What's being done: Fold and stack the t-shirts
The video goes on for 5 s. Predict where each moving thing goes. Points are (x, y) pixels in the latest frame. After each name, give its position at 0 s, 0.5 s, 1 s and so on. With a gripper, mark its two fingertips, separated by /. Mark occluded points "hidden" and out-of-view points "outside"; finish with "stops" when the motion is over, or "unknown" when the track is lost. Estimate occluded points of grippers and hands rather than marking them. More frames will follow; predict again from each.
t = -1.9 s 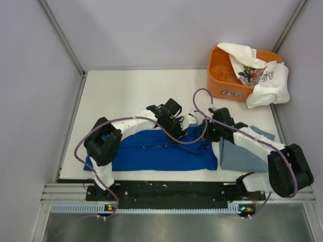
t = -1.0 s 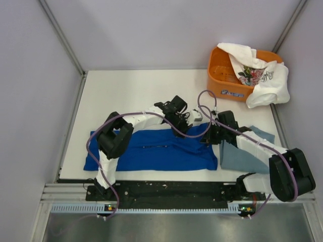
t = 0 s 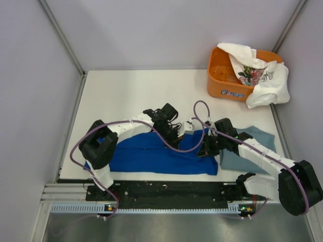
robot's left gripper: (178, 150)/(178, 150) (177, 137)/(177, 137) (175, 139)/(175, 139) (174, 139)/(174, 139) (174, 140)/(174, 140) (175, 142)/(175, 142) (173, 141)/(173, 141) (169, 133)/(172, 140) (174, 146)/(175, 148) (169, 147)/(170, 153) (151, 130)/(152, 132)
robot's right gripper: (198, 155)/(198, 155) (197, 138)/(198, 138) (198, 138)/(202, 138) (197, 149)/(197, 149) (202, 155)/(202, 155) (198, 141)/(202, 141) (198, 139)/(199, 139) (200, 137)/(205, 138) (198, 143)/(198, 143) (203, 150)/(203, 150) (206, 134)/(207, 134)

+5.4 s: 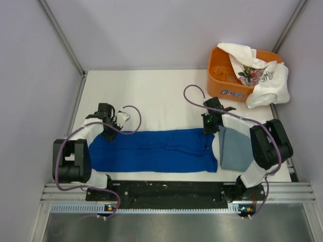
blue t-shirt: (153, 151) (150, 141) (149, 139) (149, 139) (148, 132) (153, 133) (153, 133) (153, 133) (153, 133) (153, 133) (156, 133)
robot's left gripper: (111, 139)/(112, 140) (104, 154)/(106, 155) (109, 150)/(111, 152) (105, 152)/(107, 154) (117, 159)/(118, 163) (130, 166)/(130, 172) (121, 162)/(120, 171) (120, 147)/(118, 155) (121, 159)/(119, 168) (124, 161)/(122, 169) (132, 172)/(127, 181)
robot's right gripper: (204, 134)/(205, 134) (187, 104)/(187, 104) (189, 100)/(194, 98) (202, 124)/(202, 124) (187, 97)/(188, 97) (183, 90)/(185, 90) (166, 110)/(171, 101) (160, 178)/(154, 166) (155, 187)/(148, 177) (153, 186)/(153, 186) (165, 183)/(165, 183)

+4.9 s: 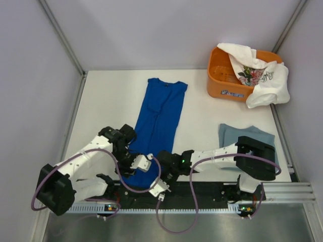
blue t-shirt: (156, 133) (157, 133) (158, 133) (159, 129) (159, 122) (160, 117) (160, 116) (160, 115) (160, 115) (161, 116) (160, 125)
robot's left gripper: (133, 169)/(129, 178) (130, 175)/(124, 184) (128, 177)/(128, 178) (133, 165)/(133, 165) (137, 133)/(137, 133) (140, 120)/(140, 120) (139, 115)/(141, 118) (138, 107)/(140, 111) (138, 138)/(137, 148) (137, 141)/(137, 143) (133, 152)/(133, 152)
robot's right gripper: (161, 184)/(161, 183) (169, 184)/(164, 179) (169, 190)/(163, 185) (162, 178)/(162, 178) (165, 140)/(165, 140) (169, 124)/(170, 124) (173, 121)/(175, 119) (177, 115)/(181, 110) (171, 152)/(170, 143) (172, 148)/(172, 148) (173, 157)/(173, 156)

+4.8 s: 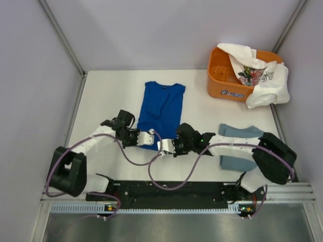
blue t-shirt: (160, 117) (159, 132) (157, 137) (158, 133) (159, 131) (159, 131) (159, 131) (159, 131) (163, 133) (186, 141) (210, 145)
robot's left gripper: (135, 145)/(135, 145) (134, 146)/(134, 146) (134, 131)/(134, 131) (139, 114)/(139, 114) (139, 109)/(141, 111) (136, 107)/(138, 110) (136, 139)/(138, 140) (137, 140)/(139, 141) (132, 132)/(139, 140) (128, 128)/(136, 137) (128, 128)/(136, 137)
robot's right gripper: (173, 149)/(173, 149) (176, 160)/(176, 159) (179, 131)/(179, 130) (179, 114)/(179, 114) (182, 112)/(184, 110) (185, 118)/(195, 114) (175, 128)/(184, 130) (172, 129)/(175, 130) (178, 129)/(178, 129) (201, 136)/(202, 136) (225, 136)/(225, 136)

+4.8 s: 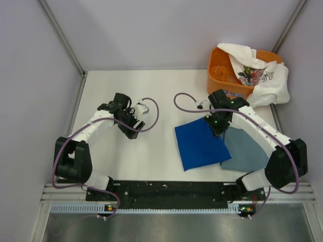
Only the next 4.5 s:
blue t-shirt: (201, 144) (220, 145) (232, 142) (239, 143) (245, 148) (248, 148) stops
robot's left gripper: (128, 128)/(136, 137) (129, 128)/(137, 137) (130, 128)/(137, 137) (131, 127)/(138, 136) (135, 125)/(142, 134) (135, 125)/(142, 134) (133, 124)/(141, 133) (119, 130)/(130, 140) (110, 124)/(125, 129) (109, 119)/(124, 123)
robot's right gripper: (215, 135)/(215, 135) (235, 135)/(235, 135) (243, 127)/(244, 127) (251, 130)/(251, 130) (266, 143)/(266, 142) (268, 144)/(277, 135) (236, 123)/(255, 115) (201, 126)/(216, 121) (203, 116)/(219, 111) (207, 116)/(223, 111)

